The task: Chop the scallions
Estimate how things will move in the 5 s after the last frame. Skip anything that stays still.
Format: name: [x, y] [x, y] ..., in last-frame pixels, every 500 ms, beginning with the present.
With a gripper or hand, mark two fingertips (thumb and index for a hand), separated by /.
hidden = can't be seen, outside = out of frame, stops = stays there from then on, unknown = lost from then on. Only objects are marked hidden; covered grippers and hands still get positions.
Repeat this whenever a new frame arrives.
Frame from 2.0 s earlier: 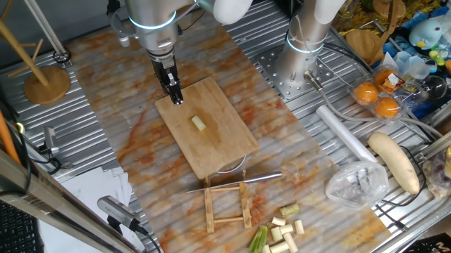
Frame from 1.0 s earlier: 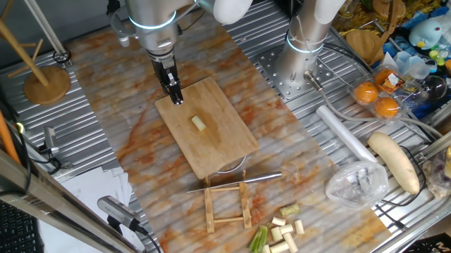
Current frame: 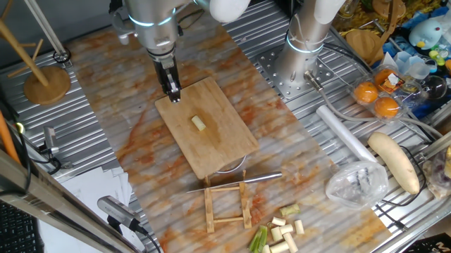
gripper: [176, 103]/[170, 91] [177, 110]/[176, 108] [174, 114]/[174, 114] [174, 114]/[174, 114] [175, 114]/[175, 114] [174, 114]/[174, 114] [175, 115]/[175, 115] [193, 142]/[192, 138] [198, 153]/[196, 148] stops

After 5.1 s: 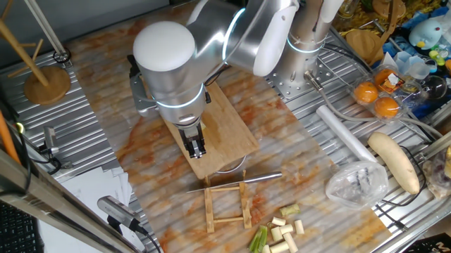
gripper: [198, 153]/[197, 148] [198, 150]/[196, 144] [199, 114]/[198, 111] [200, 125]/[200, 125] [202, 142]/[202, 142] [203, 141]/[203, 141] [203, 141]/[203, 141] [204, 143]/[204, 143] [218, 167]/[216, 161] [225, 184]/[223, 177] [225, 183]/[223, 176]

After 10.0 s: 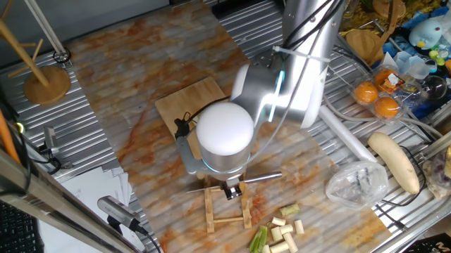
steel kitchen knife: [234, 183] [234, 183] [234, 183] [234, 183] [234, 183] [234, 183] [234, 183] [234, 185] [234, 185] [233, 185] [227, 174]

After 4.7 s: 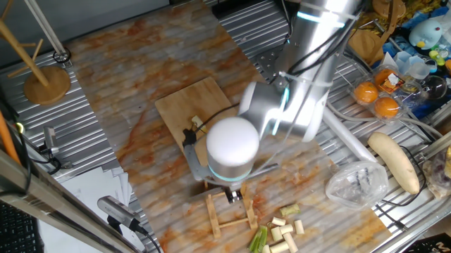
steel kitchen knife: [231, 185] [224, 166] [218, 152] [212, 149] [206, 147] [203, 153] [203, 154] [204, 154] [200, 144] [198, 133] [199, 126]
wooden knife rack: [230, 207] [228, 202] [225, 197] [225, 197] [225, 197] [223, 205] [213, 221] [208, 228] stops
human hand: outside outside outside outside [277, 233]/[273, 212] [249, 230]/[244, 219] outside outside outside outside outside
gripper: [229, 188]/[229, 188] [224, 175]/[224, 174] [216, 160]/[216, 159] [206, 153]/[206, 153] [207, 151]/[207, 151] [205, 158]/[205, 158] [205, 160]/[204, 159] [205, 160]/[204, 159] [201, 154]/[201, 153] [196, 128]/[195, 127] [199, 119]/[199, 119]

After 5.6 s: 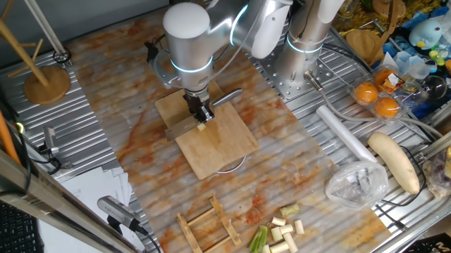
pale scallion piece: [199, 123] [199, 123] [199, 123] [199, 124] [198, 124] [196, 124] [194, 123] [192, 123] stops
gripper: [201, 122]/[201, 121] [201, 123]/[201, 122] [203, 121]/[203, 121] [206, 121]/[206, 121] [203, 124]/[203, 124] [199, 125]/[199, 125] [198, 125]/[198, 125] [195, 126]/[194, 126] [194, 124]/[194, 124] [195, 122]/[194, 122] [193, 125]/[193, 125]

